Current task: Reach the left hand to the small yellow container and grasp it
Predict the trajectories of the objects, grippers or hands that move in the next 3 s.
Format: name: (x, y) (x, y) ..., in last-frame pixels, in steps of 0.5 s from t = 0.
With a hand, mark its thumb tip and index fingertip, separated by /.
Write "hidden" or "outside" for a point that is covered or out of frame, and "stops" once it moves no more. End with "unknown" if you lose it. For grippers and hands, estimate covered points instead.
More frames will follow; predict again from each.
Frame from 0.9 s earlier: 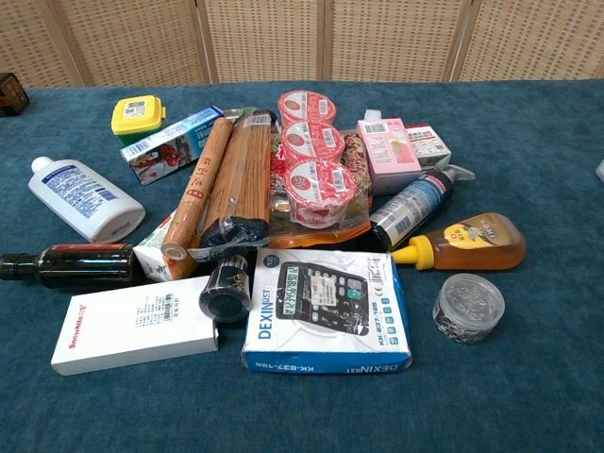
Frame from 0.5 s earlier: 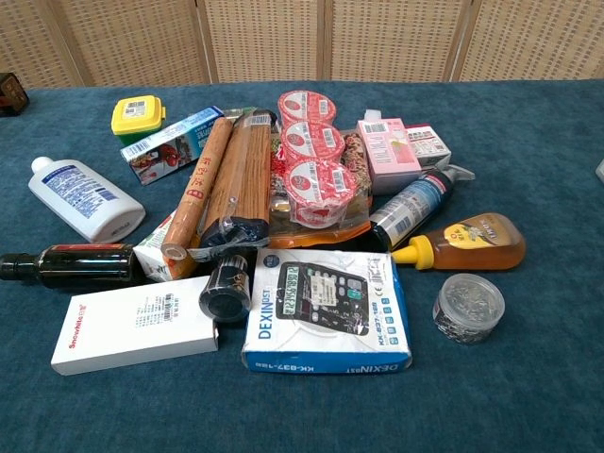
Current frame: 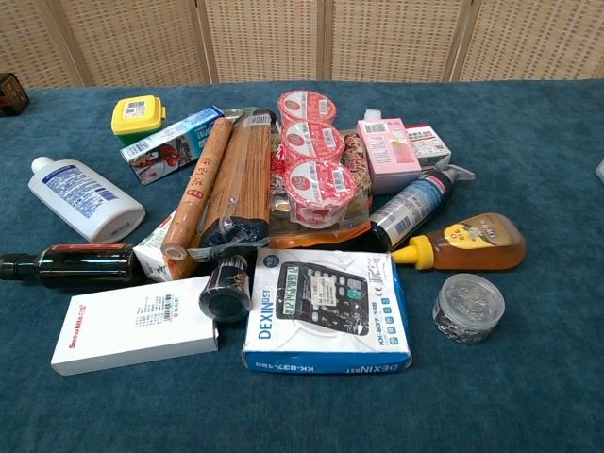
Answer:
small green container with yellow lid: (140, 124) (140, 124) (140, 124) (141, 121) (142, 119) (136, 106) (124, 48)
left robot hand: outside (53, 127)/(83, 53) (102, 136)/(128, 72) (130, 140)/(152, 86) (137, 141)/(149, 91) (133, 125)/(134, 72) (118, 65)/(119, 13)

